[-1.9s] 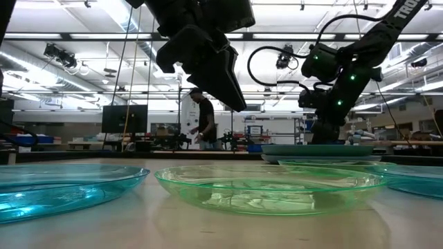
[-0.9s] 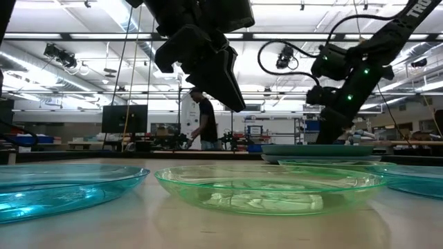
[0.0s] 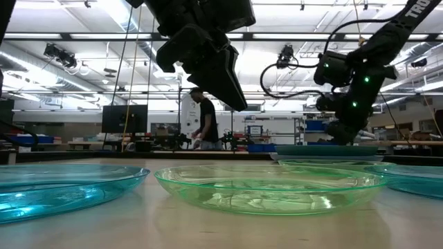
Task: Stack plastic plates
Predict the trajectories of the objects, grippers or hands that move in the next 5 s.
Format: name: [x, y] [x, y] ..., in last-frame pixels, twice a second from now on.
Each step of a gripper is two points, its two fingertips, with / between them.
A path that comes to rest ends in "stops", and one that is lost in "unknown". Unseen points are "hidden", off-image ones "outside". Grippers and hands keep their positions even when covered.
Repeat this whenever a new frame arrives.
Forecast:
beige plate: hidden hidden hidden hidden [327, 128] [320, 131] [313, 134] [311, 129] [311, 124] stops
dark plate: hidden hidden hidden hidden [327, 131] [321, 133] [314, 136] [311, 133] [311, 129] stops
robot's left gripper: [246, 106]/[245, 108] [246, 106]/[244, 107] [246, 106]/[244, 107] [245, 106]/[243, 107] [245, 106]/[244, 107] [245, 106]/[243, 108] [252, 105]/[251, 106] [257, 104]/[258, 106] [270, 106]/[270, 110] [276, 109]/[274, 119] [275, 114]/[272, 123]
robot's right gripper: [336, 150]/[342, 144] [325, 151]/[327, 155] [320, 138]/[323, 141] [327, 144]/[332, 143] [328, 154]/[332, 154] [326, 141]/[327, 141] [322, 132]/[323, 132] [321, 123]/[322, 124] stops

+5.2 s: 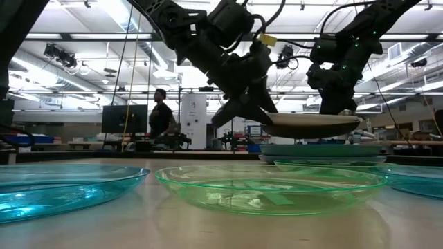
beige plate: [312, 121] [312, 115] [313, 114] [312, 126] [314, 133] hidden hidden hidden hidden hidden hidden
dark plate: [311, 128] [311, 122] [312, 124] [312, 132] [315, 137] hidden hidden hidden hidden hidden hidden
robot's left gripper: [276, 114]/[272, 124] [277, 110]/[273, 119] [279, 110]/[276, 119] [275, 101]/[273, 115] [263, 109]/[258, 120] [228, 123]/[217, 130] [211, 131]/[205, 129] [167, 141]/[155, 132] [61, 141]/[21, 118] [96, 26]/outside [13, 15]/outside
robot's right gripper: [319, 121]/[320, 122] [319, 120]/[320, 121] [321, 123]/[322, 124] [322, 124]/[323, 125] [327, 126]/[329, 127] [330, 126]/[335, 127] [305, 113]/[308, 115] [307, 105]/[306, 109] [300, 96]/[301, 98] [295, 94]/[296, 96] [302, 94]/[301, 95]

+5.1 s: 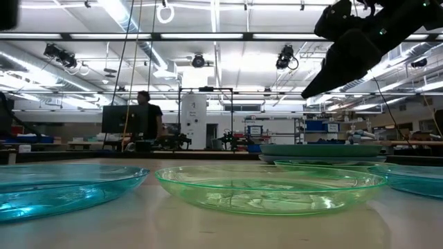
transparent blue plate: [35, 191] [35, 191] [34, 191] [33, 191] [35, 154] [88, 112] [177, 116] [267, 119] [309, 125] [325, 124] hidden
robot's left gripper: outside outside outside outside outside outside [190, 94]/[189, 94] [244, 115]/[244, 116] [282, 123]/[282, 123] [299, 125]/[299, 125] [298, 138]/[295, 141]
robot's right gripper: [303, 96]/[303, 97] [300, 96]/[301, 97] [300, 97]/[301, 98] [300, 97]/[301, 98] [301, 97]/[301, 98] [313, 95]/[311, 97] [348, 104]/[344, 107] [354, 91]/[353, 95] [351, 74]/[350, 79] [345, 69]/[345, 75] [345, 69]/[346, 75]

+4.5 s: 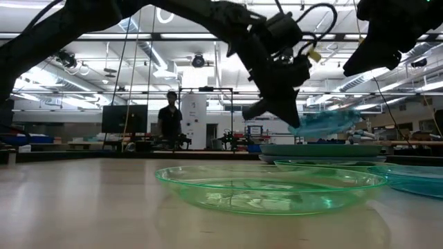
transparent green plate: [271, 189] [271, 189] [271, 189] [271, 189] [271, 189] [271, 189] [256, 177] [290, 132] [309, 126] [314, 130] [318, 133]
robot's left gripper: [299, 125]/[299, 125] [298, 138]/[295, 141] [290, 121]/[284, 127] [260, 122]/[256, 115] [241, 164]/[243, 152] [225, 180]/[227, 169] [227, 175]/[227, 175] [256, 124]/[256, 124] [280, 107]/[280, 107] [282, 125]/[282, 124] [285, 127]/[289, 125]
robot's right gripper: [345, 69]/[345, 75] [345, 69]/[346, 75] [346, 72]/[347, 78] [347, 81]/[347, 86] [345, 78]/[344, 84] [345, 78]/[344, 83] [345, 78]/[344, 83] [348, 74]/[347, 79] [344, 76]/[344, 80] [338, 74]/[339, 77] [338, 75]/[339, 78]

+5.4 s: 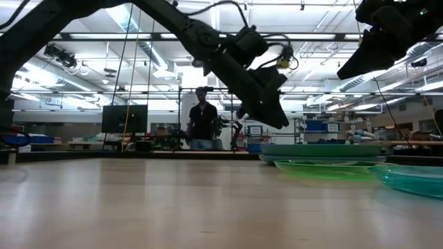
transparent green plate: [336, 169] [336, 169] [336, 169] [337, 170] [335, 169] [338, 152] [344, 118] [353, 95] [326, 124] [323, 136] hidden
robot's left gripper: [283, 128]/[290, 125] [280, 142]/[271, 146] [294, 153]/[280, 162] [294, 159]/[282, 167] [284, 165]/[284, 165] [286, 136]/[286, 136] [288, 104]/[288, 104] [304, 90]/[304, 90] [295, 122]/[295, 122] [297, 136]/[297, 136] [292, 122]/[290, 129]
robot's right gripper: [339, 75]/[340, 78] [339, 76]/[340, 79] [339, 75]/[340, 79] [340, 79]/[341, 82] [339, 78]/[340, 82] [340, 79]/[341, 82] [343, 73]/[344, 77] [343, 72]/[344, 76] [340, 70]/[342, 74] [337, 71]/[339, 74] [350, 74]/[349, 80]

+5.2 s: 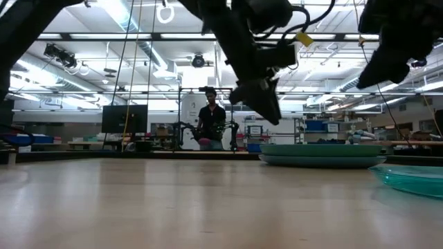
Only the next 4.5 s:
transparent teal plate: [426, 181] [426, 181] [426, 180] [433, 180] [380, 128] [325, 129] [317, 135] [319, 144] hidden hidden
robot's left gripper: [282, 118]/[280, 124] [261, 135]/[257, 141] [239, 134]/[232, 141] [201, 108]/[196, 112] [209, 84]/[205, 85] [185, 86]/[182, 85] [165, 89]/[163, 87] [150, 90]/[149, 85] [147, 79]/[146, 76] [132, 80]/[132, 77]
robot's right gripper: [359, 79]/[357, 87] [415, 139]/[411, 145] outside outside [383, 125]/[383, 125] [341, 123]/[341, 123] [330, 131]/[330, 131] [338, 140]/[340, 141] [329, 123]/[334, 129] [317, 81]/[319, 88]

